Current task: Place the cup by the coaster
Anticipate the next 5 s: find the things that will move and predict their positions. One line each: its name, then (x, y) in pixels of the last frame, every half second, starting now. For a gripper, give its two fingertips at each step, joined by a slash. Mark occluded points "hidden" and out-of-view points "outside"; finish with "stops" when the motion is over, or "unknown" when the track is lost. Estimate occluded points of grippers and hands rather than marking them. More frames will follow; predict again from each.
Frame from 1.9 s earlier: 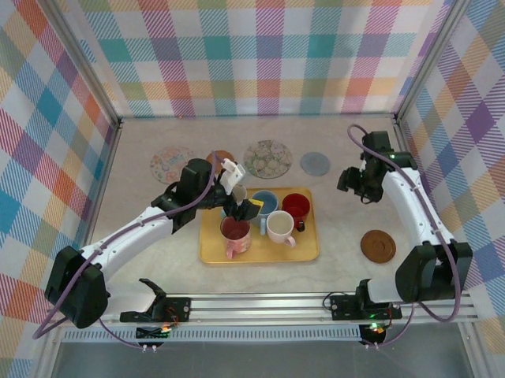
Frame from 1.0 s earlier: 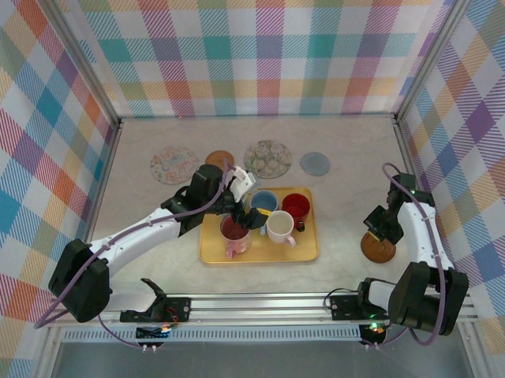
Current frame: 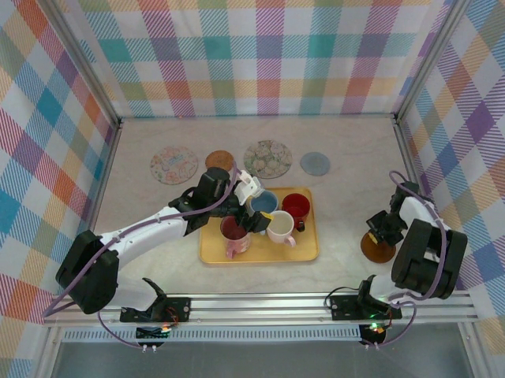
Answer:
dark brown wooden coaster: (378, 246) (372, 232) (370, 212) (365, 196) (361, 189) (357, 181) (357, 181) (357, 181) (356, 178) (352, 172) (351, 169)
robot's left gripper: (261, 196)/(273, 218) (262, 192)/(275, 214) (264, 190)/(278, 211) (266, 188)/(280, 210) (265, 184)/(280, 205) (264, 179)/(281, 199) stops
robot's right gripper: (373, 238)/(374, 238) (368, 225)/(369, 225) (364, 205)/(365, 205) (360, 189)/(360, 189) (354, 177)/(354, 177) (354, 171)/(354, 171) (360, 170)/(360, 171) (358, 178)/(358, 178) (356, 175)/(357, 176) (352, 169)/(353, 170) (351, 166)/(352, 166)

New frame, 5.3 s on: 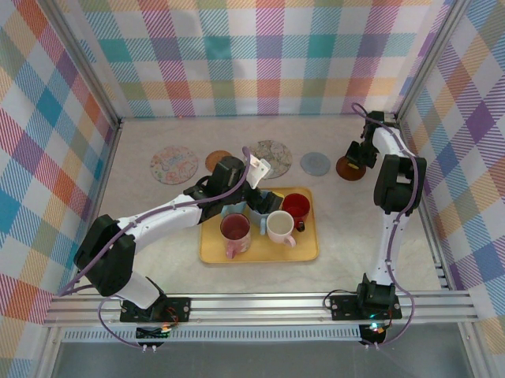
robot's left gripper: (264, 178)/(282, 197) (265, 178)/(283, 197) (265, 178)/(283, 197) (258, 164)/(280, 182) (230, 165)/(258, 176) (203, 192)/(234, 197) (208, 228)/(237, 234) (209, 248)/(232, 254) (218, 249)/(239, 254) (223, 248)/(240, 252) (225, 250)/(238, 254)
robot's right gripper: (351, 165)/(351, 166) (351, 165)/(351, 165) (348, 158)/(354, 161) (335, 147)/(359, 155) (325, 151)/(350, 156) (309, 168)/(333, 157) (291, 204)/(307, 181) (283, 223)/(294, 196) (280, 239)/(285, 211) (278, 241)/(283, 213) (276, 242)/(280, 214)

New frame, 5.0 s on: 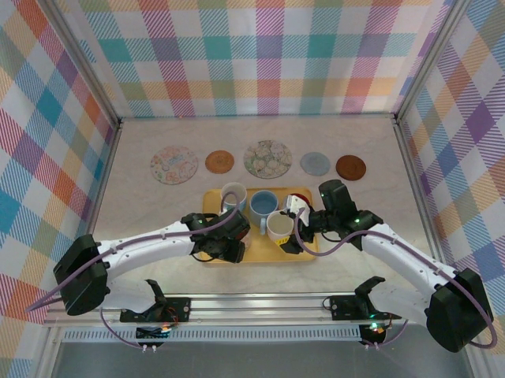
tall pink patterned mug: (236, 234) (236, 234) (236, 234) (236, 233) (238, 232) (234, 232) (234, 220) (233, 203) (226, 179) (210, 161) (193, 154)
robot's left gripper: (225, 250)/(238, 254) (227, 249)/(237, 253) (227, 248)/(239, 252) (228, 249)/(238, 253) (230, 249)/(235, 251) (225, 250)/(230, 253) (222, 245)/(227, 247) (224, 222)/(229, 224) (217, 198)/(223, 200) (203, 176)/(209, 177) (190, 170)/(195, 171)
robot's right gripper: (276, 242)/(280, 214) (275, 241)/(280, 213) (275, 241)/(280, 213) (274, 241)/(279, 213) (275, 241)/(279, 213) (275, 241)/(280, 213) (274, 238)/(279, 209) (274, 235)/(280, 207) (265, 211)/(277, 185) (256, 194)/(270, 172) (251, 188)/(266, 169)

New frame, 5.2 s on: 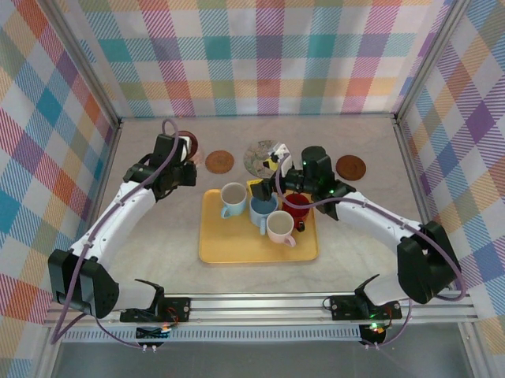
tall pink patterned mug: (186, 151) (177, 152) (172, 153) stops
robot's left gripper: (184, 170)/(189, 170) (175, 169)/(181, 169) (169, 168)/(174, 167) (173, 168)/(177, 167) (171, 171)/(175, 170) (168, 169)/(176, 168) (166, 167)/(176, 166) (158, 160)/(176, 157) (155, 148)/(179, 145) (162, 143)/(192, 143) (165, 153)/(196, 156)

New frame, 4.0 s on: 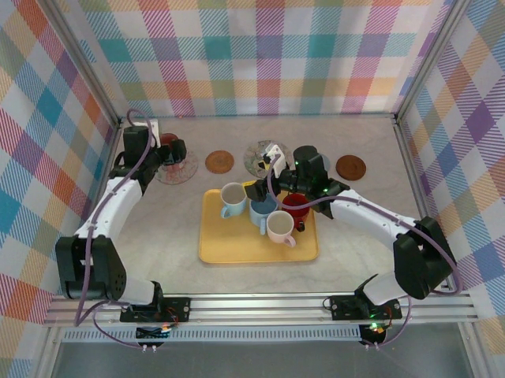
robot's left gripper: (155, 149)/(179, 145) (162, 143)/(191, 143) (165, 152)/(195, 156) (187, 171)/(215, 180) (200, 189)/(226, 200) (207, 206)/(231, 217) (216, 212)/(236, 220) (222, 211)/(237, 219) stops
robot's right gripper: (243, 185)/(258, 166) (246, 186)/(262, 165) (252, 187)/(268, 165) (263, 202)/(279, 179) (269, 216)/(284, 193) (266, 224)/(279, 203) stops

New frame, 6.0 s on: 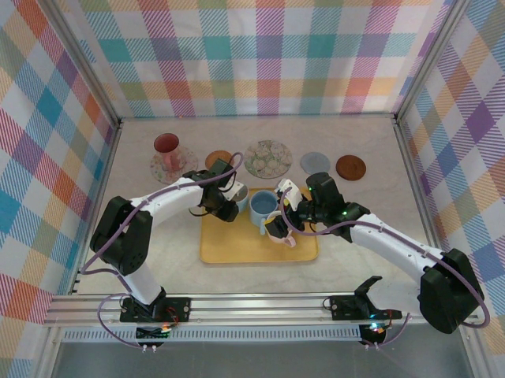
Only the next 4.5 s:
light blue mug with white interior: (235, 198) (236, 198) (235, 197) (234, 195) (230, 191) (226, 171) (223, 158) (221, 155) stops
robot's left gripper: (226, 213)/(233, 216) (227, 212)/(232, 215) (227, 211)/(230, 213) (227, 210)/(230, 211) (223, 207)/(227, 208) (223, 188)/(226, 189) (215, 173)/(218, 174) (215, 168)/(218, 168) stops
robot's right gripper: (264, 224)/(277, 203) (264, 224)/(277, 203) (264, 224)/(277, 203) (264, 223)/(277, 202) (263, 213)/(279, 193) (262, 203)/(280, 185) (257, 196)/(276, 180) stops

